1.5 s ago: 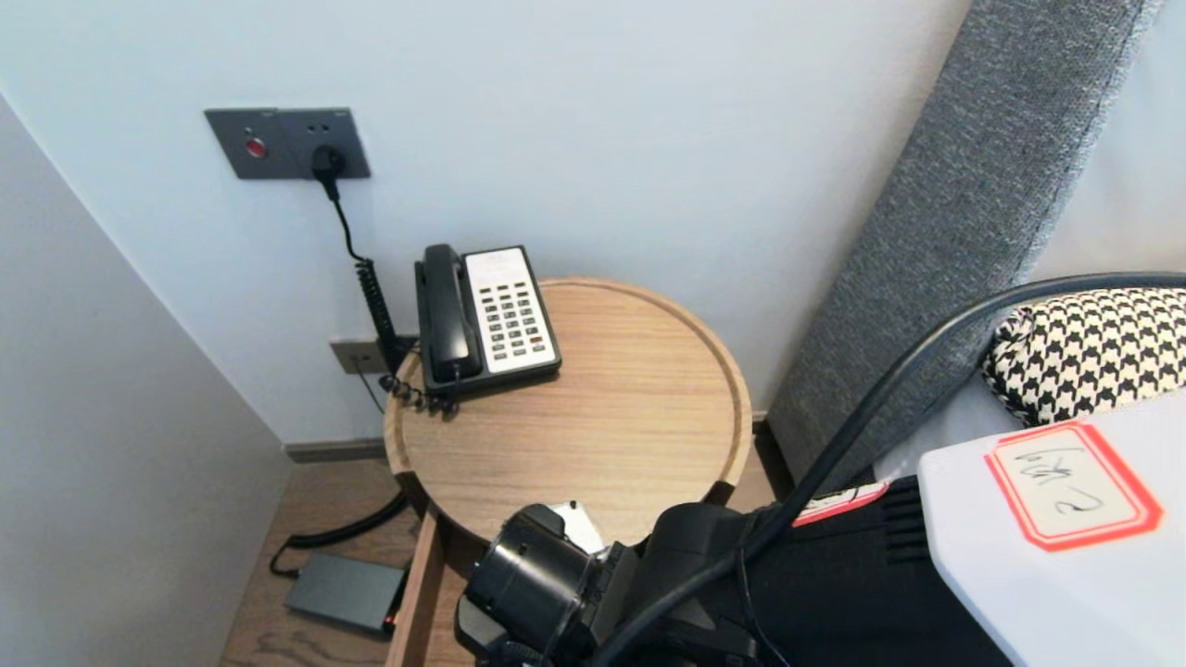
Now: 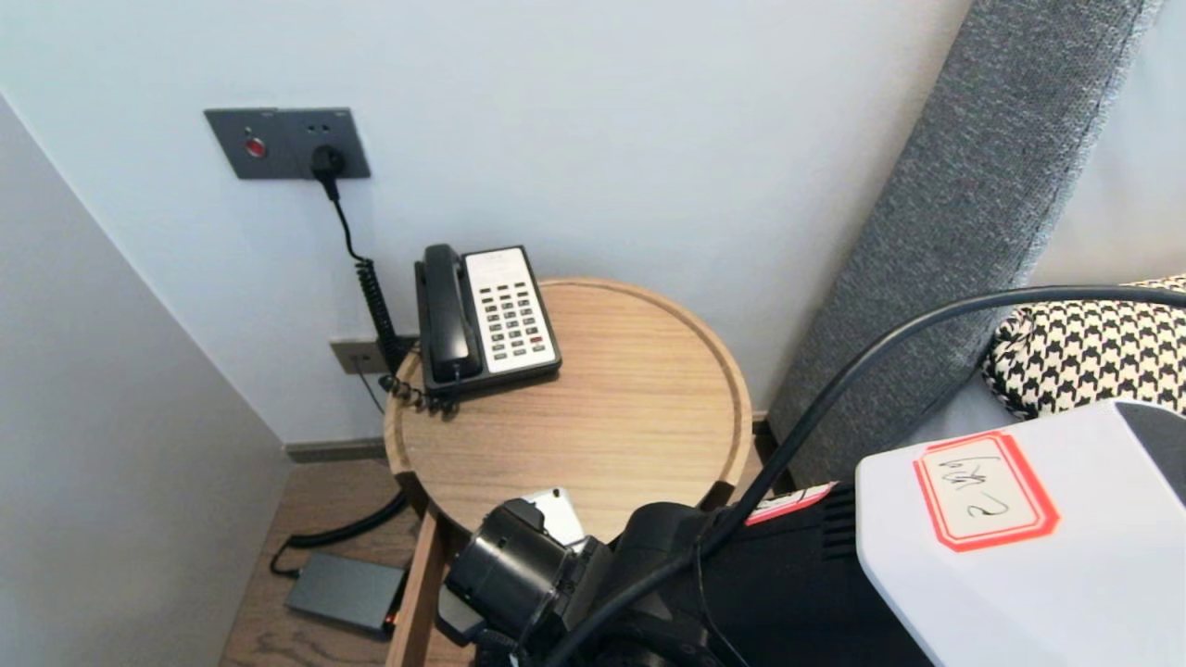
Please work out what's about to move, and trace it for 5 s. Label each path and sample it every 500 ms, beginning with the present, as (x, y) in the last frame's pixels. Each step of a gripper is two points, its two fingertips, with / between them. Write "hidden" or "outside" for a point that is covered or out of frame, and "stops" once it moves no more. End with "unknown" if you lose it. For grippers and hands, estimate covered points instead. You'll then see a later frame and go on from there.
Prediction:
white round container: hidden hidden hidden hidden hidden hidden (639, 545) (665, 451) (675, 403) (669, 413) (670, 412)
robot's right gripper: (516, 645)/(618, 598) (510, 635)/(613, 588) (525, 633)/(604, 595) (534, 639)/(611, 600) (567, 652)/(648, 608) (590, 665)/(675, 615) (604, 564)/(693, 525) (631, 399)/(714, 378) (632, 414)/(704, 386) (629, 426)/(698, 399) (632, 424)/(701, 398)

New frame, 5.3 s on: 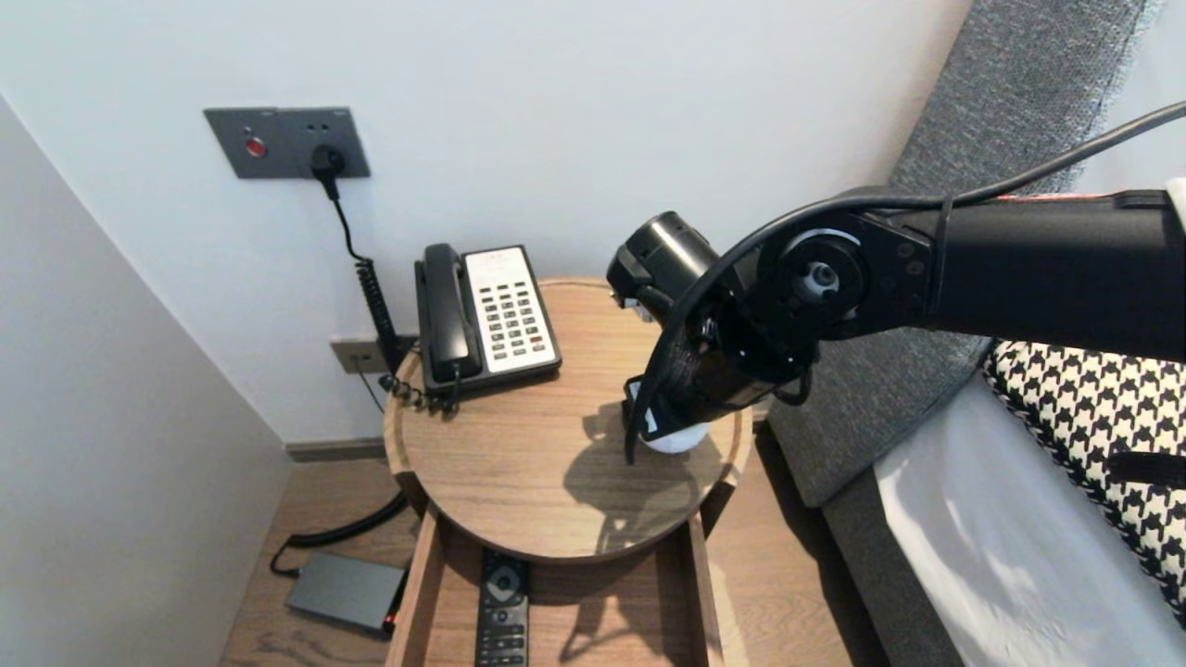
robot's right gripper: (629, 424)/(707, 395) (633, 382)/(728, 355) (645, 440)/(702, 434) (581, 604)/(586, 602) (529, 660)/(539, 655) outside/(543, 641) (447, 657)/(547, 606) (451, 633)/(553, 582) (443, 613)/(546, 567) (455, 606)/(554, 563) (455, 607)/(554, 564)

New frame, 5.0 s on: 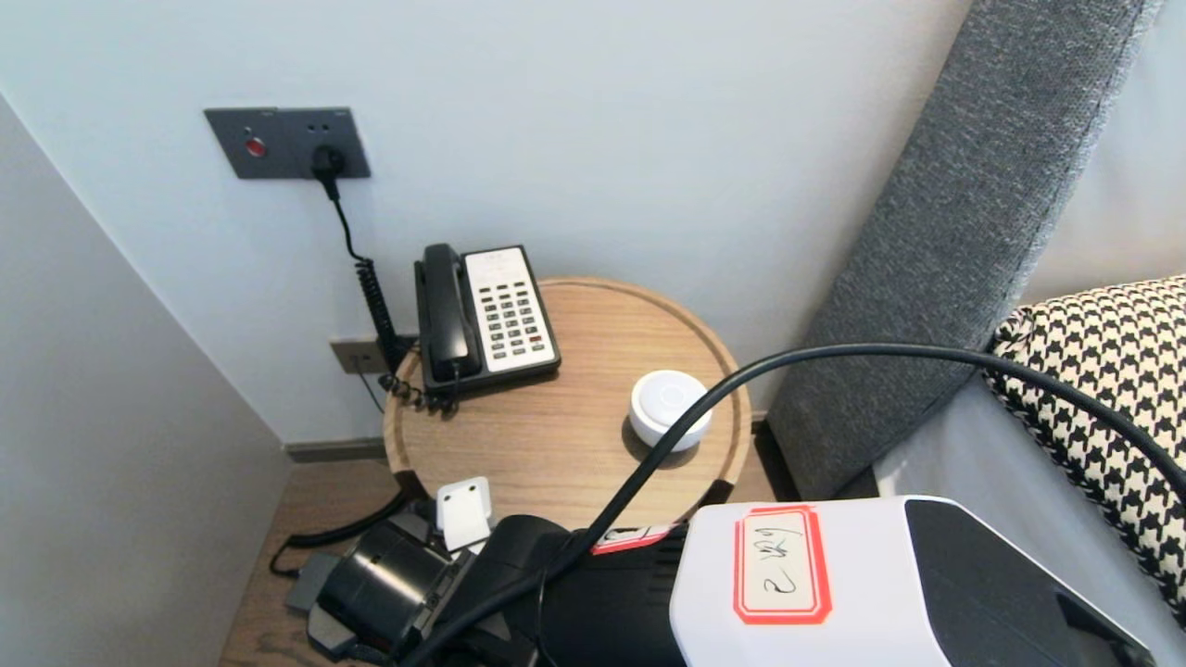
robot's right gripper: (455, 607)/(554, 564) (476, 599)/(531, 574) (499, 586)/(502, 585) (484, 594)/(508, 583) (461, 599)/(533, 565) (462, 604)/(548, 563) (457, 610)/(548, 566) (455, 606)/(550, 563) (455, 598)/(551, 559) (455, 585)/(551, 553) (469, 582)/(544, 557)

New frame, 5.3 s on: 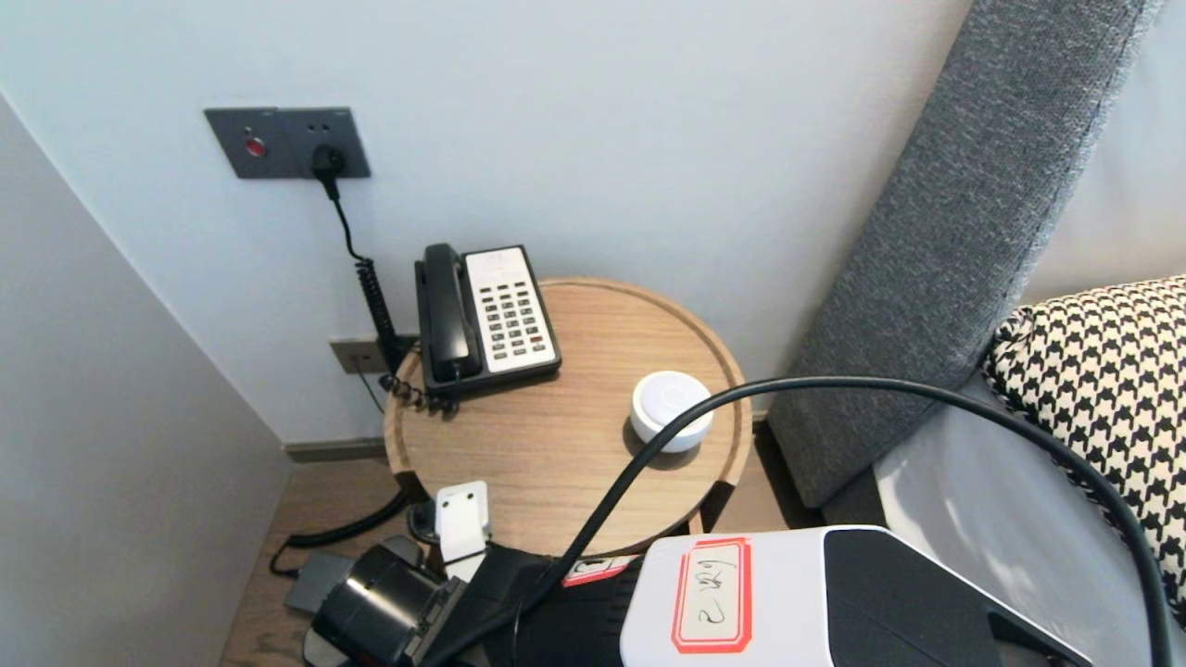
robot's right gripper: (487, 580)/(528, 566) (506, 578)/(510, 577) (493, 569)/(520, 560) (484, 579)/(557, 558) (492, 580)/(582, 559) (486, 583)/(581, 561) (491, 588)/(588, 565) (505, 590)/(578, 573) (535, 584)/(538, 583) (534, 582)/(537, 581) (510, 593)/(514, 591)

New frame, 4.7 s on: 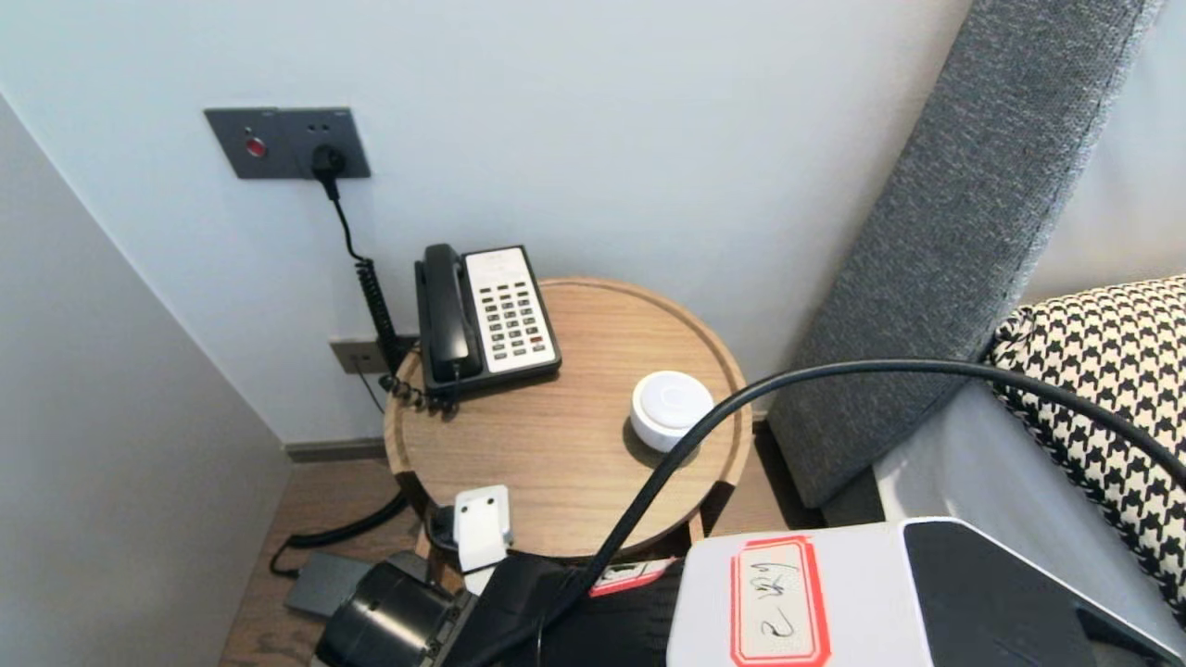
robot's right gripper: (526, 583)/(530, 582) (505, 596)/(508, 594) (536, 606)/(560, 595) (544, 599)/(618, 572) (516, 616)/(613, 588) (513, 636)/(618, 609) (499, 647)/(605, 618) (494, 645)/(596, 612) (500, 611)/(600, 582) (500, 602)/(597, 576) (507, 598)/(601, 573)

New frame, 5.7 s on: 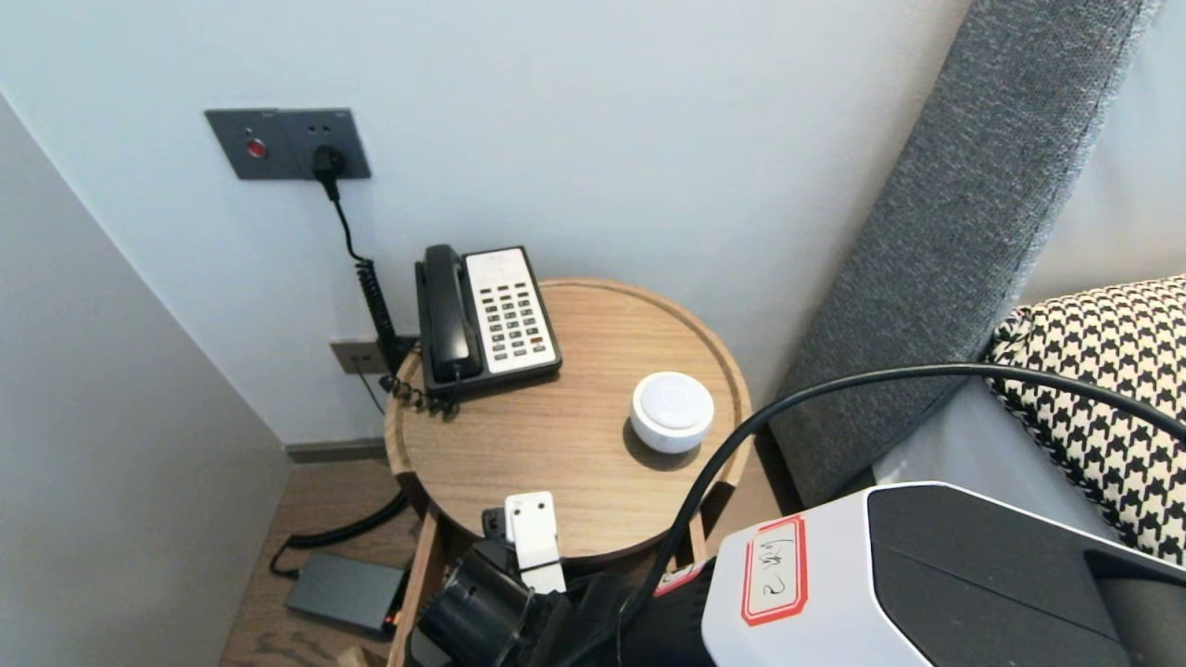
black remote control: hidden hidden hidden hidden hidden hidden hidden hidden hidden (563, 609) (552, 541)
robot's right gripper: (537, 596)/(582, 583) (531, 608)/(579, 593) (522, 623)/(573, 604) (514, 632)/(566, 613) (529, 603)/(578, 589) (528, 598)/(576, 586) (525, 626)/(572, 600) (505, 661)/(544, 614) (507, 660)/(543, 607) (479, 661)/(519, 603) (450, 573)/(487, 532)

